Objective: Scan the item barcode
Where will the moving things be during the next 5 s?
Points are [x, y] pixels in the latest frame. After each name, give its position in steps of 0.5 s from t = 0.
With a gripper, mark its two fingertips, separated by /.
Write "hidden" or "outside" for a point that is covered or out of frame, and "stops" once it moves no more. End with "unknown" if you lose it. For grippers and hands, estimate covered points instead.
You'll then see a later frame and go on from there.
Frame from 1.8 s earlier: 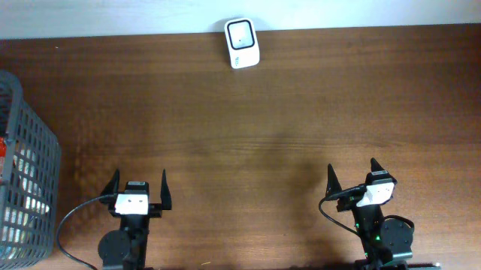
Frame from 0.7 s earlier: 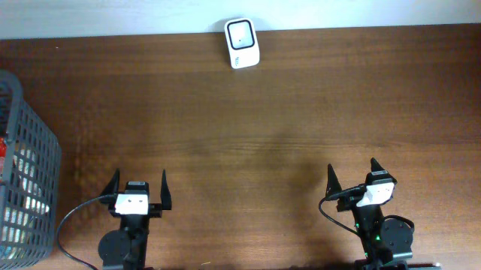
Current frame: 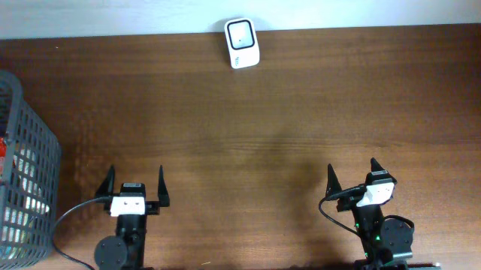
white tube with gold cap: hidden hidden hidden hidden hidden hidden hidden hidden hidden [192, 113] [268, 134]
robot's left gripper: [113, 166]/[158, 167] [93, 146]/[145, 147] [97, 93]/[148, 99] [78, 72]/[127, 71] outside outside/[20, 161] [27, 177]/[32, 173] outside outside/[3, 58] [203, 112]/[207, 112] [279, 127]/[283, 126]

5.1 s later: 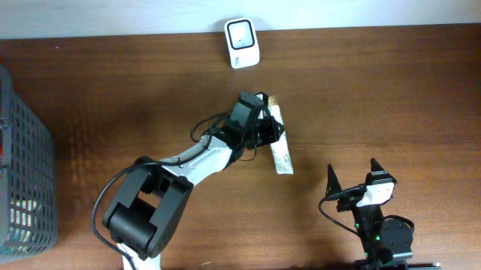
white tube with gold cap: [280, 137] [293, 136] stops
orange spaghetti packet: [1, 152] [1, 152] [1, 152] [1, 152] hidden hidden hidden [154, 114] [205, 137] [226, 146] [225, 144]
robot's left gripper: [278, 129]/[283, 128] [232, 109]/[262, 103] outside outside outside/[7, 178] outside outside [168, 104]/[177, 104] [218, 129]/[226, 130] [223, 127]/[248, 130] [189, 85]/[228, 89]

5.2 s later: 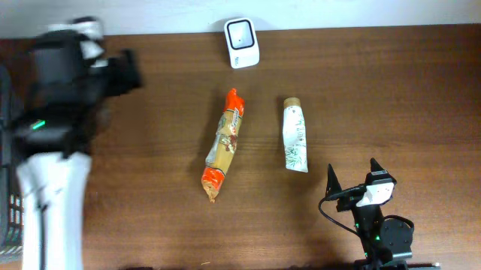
orange spaghetti packet: [224, 144] [222, 144] [221, 144] [218, 144] [214, 144] [211, 145] [210, 146] [210, 146] [218, 146] [226, 146] [226, 146]
teal wipes packet: hidden hidden hidden hidden hidden hidden hidden [174, 147] [188, 149] [202, 151] [200, 153]
robot's left gripper: [90, 66]/[136, 56] outside outside/[2, 176] outside outside outside outside [154, 135]/[156, 135] [187, 149]/[188, 149] [197, 151]/[198, 151] [104, 71]/[147, 65]

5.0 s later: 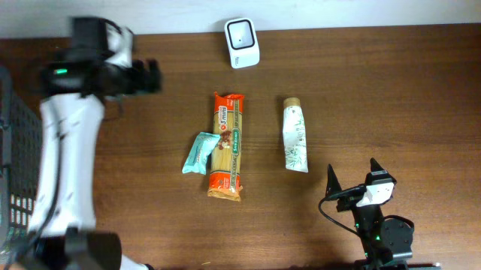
gray plastic basket: [24, 171] [24, 171] [24, 171] [24, 171] [24, 171] [29, 164] [38, 152] [47, 139] [48, 132] [41, 131] [36, 129]
cream printed pouch: hidden hidden hidden hidden hidden hidden hidden [47, 184] [41, 183] [30, 181] [21, 180]
robot's left gripper: [116, 79]/[157, 73] outside outside outside outside outside [67, 78]/[69, 77] [153, 84]/[154, 84] [171, 126]/[205, 134] [91, 129]/[134, 130] [49, 113]/[95, 114]

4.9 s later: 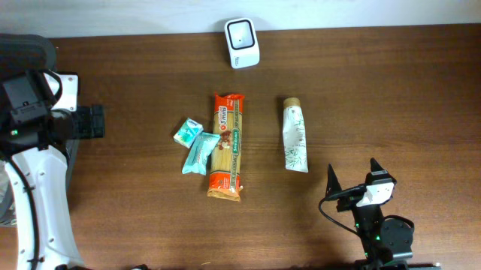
small green tissue pack: hidden hidden hidden hidden hidden [4, 100] [109, 113] [170, 136] [173, 150] stops
robot's left gripper: [50, 117]/[96, 116] [34, 82]/[84, 83] outside [4, 207]/[29, 184] [24, 200]/[24, 199] outside [156, 80]/[156, 80] [173, 131]/[177, 131] [165, 130]/[197, 127] [166, 129]/[198, 127] [55, 58]/[100, 46]

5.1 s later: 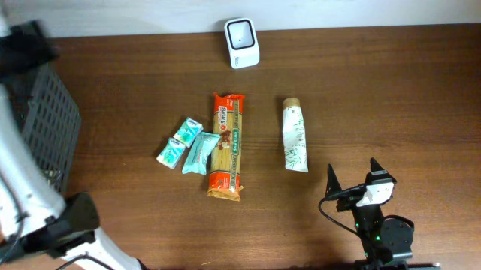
cream printed pouch: [19, 178] [19, 178] [19, 178] [11, 169] hidden [229, 131] [244, 135] [258, 133] [263, 138] stops
robot's left gripper: outside/[37, 43] outside/[14, 132] [20, 191]/[45, 164] [26, 178]/[26, 178] [22, 60]/[22, 60] [217, 110]/[217, 110] [253, 133]/[253, 133] [250, 126]/[264, 130] [97, 50]/[148, 49] [53, 98]/[94, 92] [40, 103]/[82, 101]

